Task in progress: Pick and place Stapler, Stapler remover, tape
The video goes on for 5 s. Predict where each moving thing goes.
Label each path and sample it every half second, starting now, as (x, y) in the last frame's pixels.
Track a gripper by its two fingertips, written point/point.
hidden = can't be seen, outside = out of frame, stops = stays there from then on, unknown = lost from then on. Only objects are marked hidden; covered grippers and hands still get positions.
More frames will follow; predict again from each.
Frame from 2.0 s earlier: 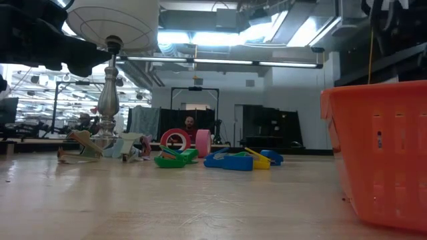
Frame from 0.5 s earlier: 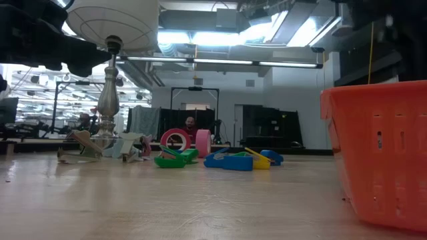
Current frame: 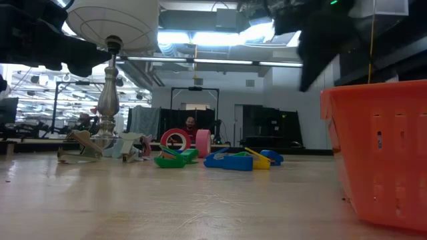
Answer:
red tape roll: (175, 143) (175, 143) (175, 143) (175, 143) (175, 143) (175, 143) (175, 143) (175, 143) (175, 143) (176, 142) (164, 122)
robot's right gripper: (299, 83)/(298, 83) (243, 102)/(247, 100) (246, 109)/(249, 108) (238, 108)/(244, 109) (218, 105)/(220, 105) (212, 93)/(210, 92) (211, 96)/(206, 94) (189, 104)/(186, 100) (173, 120)/(172, 115) (179, 129)/(178, 126) (167, 106)/(167, 105)

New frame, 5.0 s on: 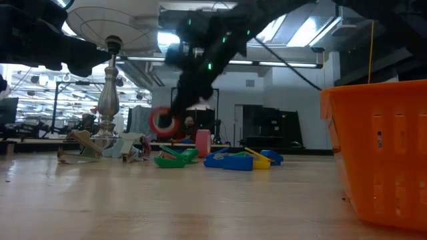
red tape roll: (164, 122) (250, 93) (335, 64) (420, 35) hidden hidden hidden hidden hidden hidden hidden
robot's right gripper: (167, 106)/(167, 105) (194, 53)/(195, 57) (290, 42)/(292, 48) outside outside outside outside outside (337, 63)/(330, 70) (263, 76)/(255, 75) (251, 72)/(246, 71)

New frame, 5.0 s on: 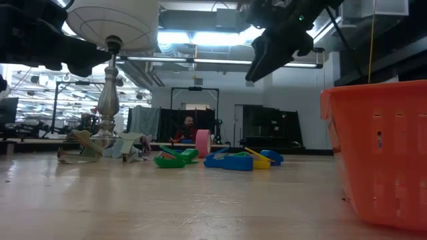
pink tape roll: (203, 143) (203, 143) (203, 143) (203, 143) (203, 143) (209, 143) (233, 112) (313, 72) hidden hidden hidden
robot's right gripper: (251, 72)/(246, 71) (245, 70)/(238, 67) (230, 86)/(218, 79) (219, 108)/(204, 97) (211, 130)/(196, 121) (211, 136)/(205, 132) (231, 107)/(226, 106) (317, 66)/(313, 71) outside outside outside

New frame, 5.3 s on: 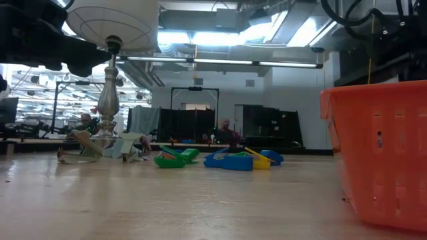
orange plastic basket: hidden hidden hidden hidden hidden hidden hidden (324, 147) (292, 146) (274, 146) (257, 145)
robot's right gripper: outside outside outside outside outside outside outside (369, 153)/(377, 156) (313, 146)/(322, 148) (271, 133)/(278, 133) (267, 116)/(274, 115)

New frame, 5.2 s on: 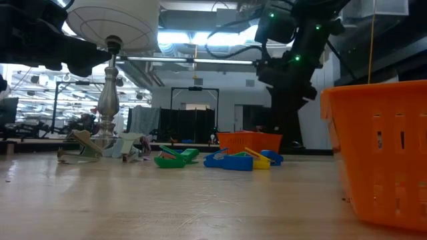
orange plastic basket: (250, 145) (249, 145) (237, 145) (230, 145) stops
robot's right gripper: (270, 117)/(277, 117) (260, 138)/(267, 137) (239, 129)/(246, 128) (214, 125)/(222, 124) (208, 107)/(215, 105) (227, 88)/(226, 89) (246, 70)/(242, 75) (283, 52)/(275, 62) (378, 77)/(374, 78) outside (367, 122)/(365, 121)

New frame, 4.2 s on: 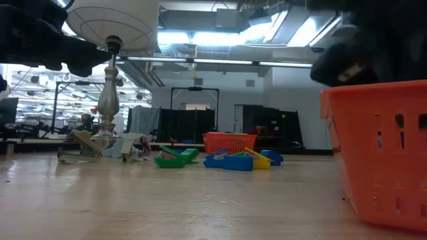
orange plastic basket: (390, 153) (387, 153) (384, 152) (380, 151) (376, 151) (373, 151) (364, 150) (348, 149) (336, 148) stops
robot's right gripper: (406, 111)/(404, 112) (414, 140)/(414, 140) (352, 117)/(350, 116) (330, 86)/(330, 86) (366, 85)/(363, 87) (353, 129)/(351, 130) (326, 153)/(325, 153) (308, 140)/(307, 140) (294, 114)/(288, 113) (280, 99)/(269, 100) (277, 125)/(264, 126)

